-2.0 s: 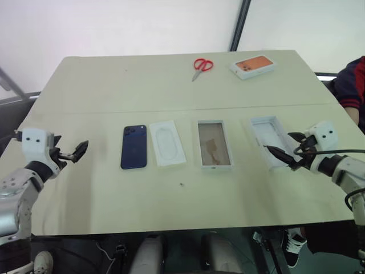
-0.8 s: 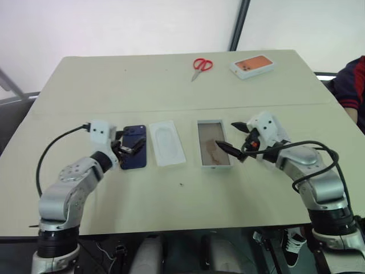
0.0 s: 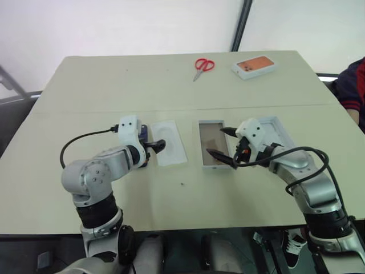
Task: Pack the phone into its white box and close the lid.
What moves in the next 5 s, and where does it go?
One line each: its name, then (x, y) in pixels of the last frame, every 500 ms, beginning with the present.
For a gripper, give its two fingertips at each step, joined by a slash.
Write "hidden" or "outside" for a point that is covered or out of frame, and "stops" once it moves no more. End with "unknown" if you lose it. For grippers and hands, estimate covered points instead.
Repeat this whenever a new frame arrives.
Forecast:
white insert tray: (167, 143) (167, 143) (169, 141) (176, 135) (189, 131) (201, 134) (213, 140) (217, 147) (215, 150) stops
dark blue phone: (134, 147) (134, 147) (134, 147) (135, 147) (137, 146) (138, 146) (138, 146) (139, 148) (138, 152) stops
white box base: (215, 144) (215, 144) (216, 144) (216, 145) (218, 145) (219, 145) (219, 145) (218, 147) (215, 150) stops
white box lid with blue phone picture: (274, 142) (274, 142) (276, 142) (275, 143) (278, 143) (279, 144) (279, 144) (277, 146) (271, 148) (269, 150) (269, 151)
left gripper: (164, 142)/(146, 145) (172, 145)/(155, 147) (171, 147)/(162, 147) (172, 144)/(168, 144) (180, 135)/(179, 139) (191, 136)/(190, 139) (202, 142)/(201, 144) (216, 135)/(201, 146) (171, 142)/(153, 135) (158, 158)/(140, 145) (160, 170)/(142, 153)
right gripper: (206, 150)/(220, 130) (205, 151)/(218, 130) (204, 159)/(215, 137) (211, 160)/(222, 137) (226, 157)/(239, 135) (234, 160)/(248, 140) (232, 160)/(245, 139) (230, 160)/(244, 139) (225, 143)/(228, 138) (218, 142)/(220, 140) (212, 149)/(214, 147)

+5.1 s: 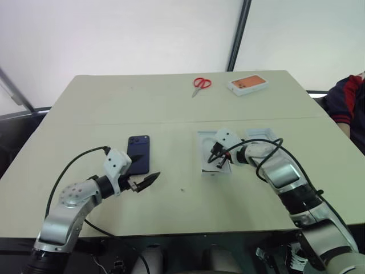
white box lid with blue phone picture: (269, 151) (267, 152) (267, 151) (269, 149) (271, 147) (272, 146) (273, 144) stops
left gripper: (160, 172)/(143, 155) (163, 171)/(147, 154) (164, 170)/(148, 153) (165, 171)/(150, 153) (166, 170)/(150, 152) (166, 169)/(151, 152) (167, 169)/(151, 151) (170, 170)/(154, 152) (172, 172)/(157, 152) stops
right gripper: (211, 151)/(213, 149) (211, 151)/(212, 149) (212, 155)/(213, 153) (211, 159)/(213, 157) (210, 146)/(212, 145) (211, 137)/(212, 135) (217, 139)/(219, 138) (219, 148)/(221, 146) (215, 155)/(217, 153) (211, 159)/(213, 157) (214, 151)/(215, 149)

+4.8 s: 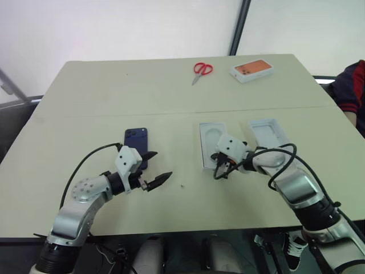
left gripper: (173, 172)/(158, 152) (173, 172)/(159, 153) (173, 172)/(159, 153) (174, 174)/(160, 154) (175, 174)/(161, 154) (174, 171)/(158, 151) (161, 155)/(142, 142) (149, 152)/(133, 148) (137, 150)/(124, 154) (144, 148)/(133, 153) (143, 149)/(136, 152)
right gripper: (210, 157)/(212, 155) (219, 142)/(220, 140) (223, 149)/(225, 147) (220, 153)/(222, 151) (211, 154)/(213, 152) (207, 147)/(209, 145) (206, 135)/(207, 133) (179, 147)/(180, 145) (152, 159)/(153, 157) (148, 158)/(149, 156) (147, 159)/(148, 156)

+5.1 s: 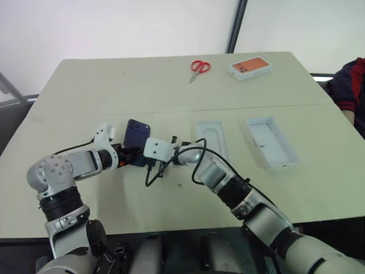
dark blue phone: (136, 143) (133, 138) (170, 132) (198, 138) (204, 139) (206, 141) (204, 141) (204, 141) (206, 142) (214, 143) (216, 143)
white box lid with blue phone picture: (272, 143) (273, 143) (280, 144) (275, 142) stops
left gripper: (143, 149)/(137, 152) (134, 144)/(132, 147) (169, 139)/(167, 142) (197, 142)/(195, 144) (214, 137)/(200, 147) (208, 146)/(200, 150) (187, 137)/(186, 141) (150, 144)/(153, 147) (153, 155)/(156, 159) (157, 152)/(160, 155) (166, 147)/(168, 149)
right gripper: (147, 159)/(148, 156) (152, 160)/(153, 158) (194, 136)/(196, 134) (225, 134)/(226, 132) (230, 134)/(232, 132) (230, 134)/(231, 132) (221, 133)/(222, 132) (177, 133)/(179, 131) (179, 142)/(181, 140) (190, 143)/(192, 142) (218, 134)/(219, 133)

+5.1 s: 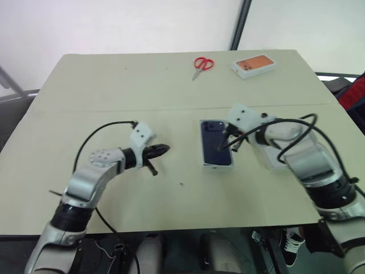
dark blue phone: (216, 143) (214, 143) (220, 149) (225, 157) (229, 158) stops
white box base: (216, 144) (215, 144) (220, 150) (225, 158) (229, 160) stops
white box lid with blue phone picture: (275, 142) (275, 142) (275, 142) (275, 142) (275, 142) (275, 142) (274, 142) (277, 142) (237, 144) (192, 147) (202, 150)
left gripper: (168, 146)/(169, 148) (191, 146)/(193, 149) (200, 155)/(202, 158) (210, 166)/(212, 168) (213, 165)/(214, 168) (212, 162)/(214, 165) (211, 156)/(213, 159) (186, 152)/(186, 154) (177, 147)/(178, 149) (170, 140)/(171, 142) (192, 143)/(192, 145)
right gripper: (223, 132)/(225, 131) (229, 142)/(231, 140) (232, 154)/(234, 152) (240, 167)/(242, 165) (244, 169)/(246, 167) (247, 166)/(249, 164) (252, 148)/(254, 144) (255, 149)/(257, 147) (225, 149)/(226, 148) (186, 151)/(187, 150) (202, 138)/(204, 136)

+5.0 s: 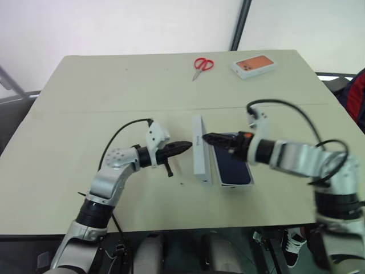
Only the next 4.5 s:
white box lid with blue phone picture: (202, 150) (222, 156) (218, 156) (219, 156) (224, 157) (232, 157) (234, 159) (236, 160) (237, 161) (234, 162)
left gripper: (192, 143)/(192, 145) (225, 150)/(225, 152) (205, 143)/(206, 145) (194, 148)/(195, 151) (205, 159)/(206, 161) (214, 162)/(215, 164) (216, 161)/(217, 164) (217, 150)/(218, 152) (218, 136)/(218, 139) (213, 140)/(213, 143)
right gripper: (202, 138)/(204, 136) (254, 144)/(255, 141) (252, 145)/(253, 143) (243, 147)/(245, 145) (242, 151)/(244, 149) (249, 153)/(251, 151) (252, 156)/(254, 154) (252, 161)/(253, 159) (248, 165)/(250, 163) (244, 166)/(245, 164)

